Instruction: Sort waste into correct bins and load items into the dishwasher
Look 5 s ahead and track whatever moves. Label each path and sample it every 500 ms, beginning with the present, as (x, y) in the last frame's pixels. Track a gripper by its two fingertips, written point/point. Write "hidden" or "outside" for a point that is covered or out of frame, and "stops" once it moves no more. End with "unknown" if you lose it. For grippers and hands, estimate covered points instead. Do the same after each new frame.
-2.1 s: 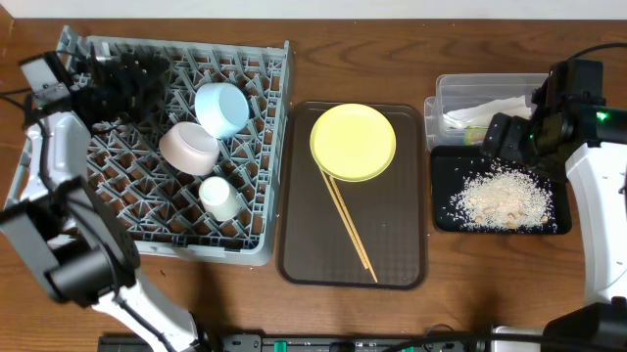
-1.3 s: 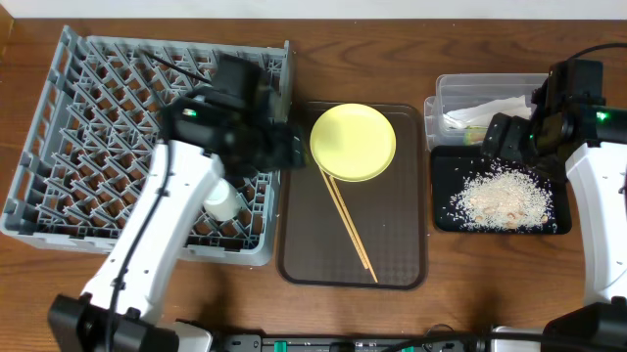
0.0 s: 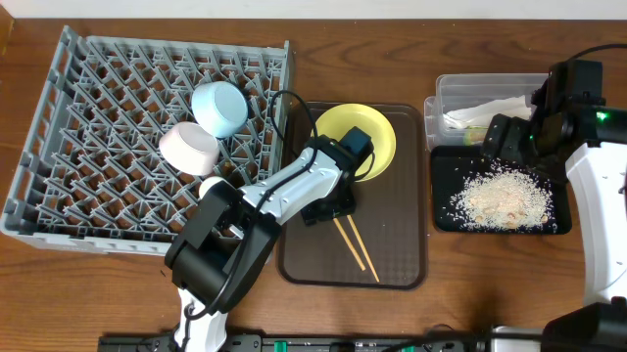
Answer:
wooden chopstick: (333, 215) (326, 219) (323, 211) (295, 175) (257, 148) (266, 165) stops
wooden chopstick: (352, 225) (352, 225) (352, 225) (352, 225) (352, 225) (352, 225) (352, 225) (352, 225) (334, 207) (299, 175) (262, 148)
yellow plate: (353, 142) (353, 142) (353, 142) (353, 142) (353, 142) (353, 142) (353, 142) (353, 142) (364, 144) (371, 145) (371, 145)
robot's left gripper: (318, 218)/(339, 213) (325, 215)/(335, 213) (325, 214)/(328, 213) (292, 149)/(294, 149) (260, 132)/(262, 132) (262, 133)/(284, 136) (331, 192)/(353, 192) (345, 220)/(359, 220) (343, 216)/(345, 216) (309, 152)/(312, 152) (258, 121)/(262, 122)

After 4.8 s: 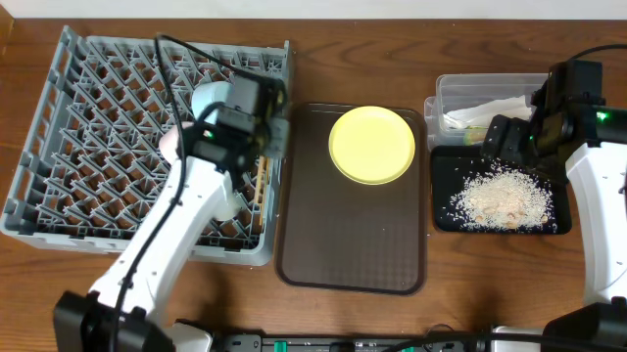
wooden chopstick: (264, 144) (261, 154) (259, 161) stops
yellow plate: (371, 145) (371, 145) (371, 145) (371, 145) (365, 154) (350, 154) (315, 89) (282, 89) (270, 110) stops
robot's left gripper: (268, 122)/(270, 122) (252, 118)/(282, 125) (346, 133)/(369, 154) (376, 176)/(390, 205) (379, 193)/(380, 196) (377, 186)/(378, 187) (351, 112)/(353, 113) (294, 78)/(296, 78) (258, 83)/(282, 77) (205, 129)/(242, 121) (181, 176)/(223, 169)
robot's right gripper: (487, 146)/(537, 165) (487, 146)/(537, 165) (487, 146)/(537, 165) (487, 146)/(537, 166) (487, 146)/(537, 166) (487, 146)/(537, 166) (487, 146)/(537, 166) (487, 146)/(537, 166) (487, 146)/(537, 166) (464, 111)/(516, 120) (454, 134)/(506, 139)

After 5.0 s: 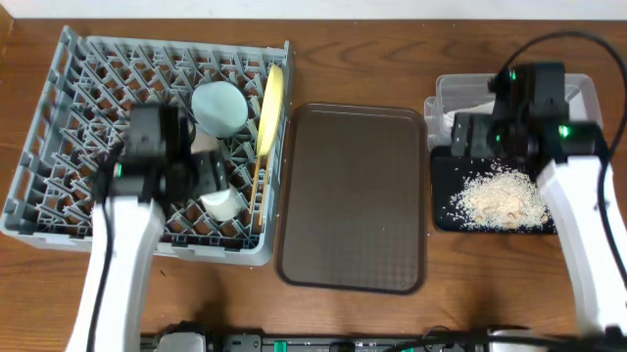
robot's left gripper: (181, 176)/(223, 169) (168, 209)/(215, 207) (164, 211)/(213, 210) (165, 211)/(213, 210) (165, 212)/(214, 211) (165, 212)/(214, 211) (165, 212)/(214, 211) (165, 212)/(214, 211) (168, 212)/(216, 211) (177, 195)/(222, 197) (173, 199)/(217, 196)
robot's right gripper: (454, 134)/(506, 139) (471, 188)/(528, 191) (468, 227)/(524, 232) (475, 210)/(535, 210) (474, 190)/(534, 188) (459, 202)/(515, 199) stops

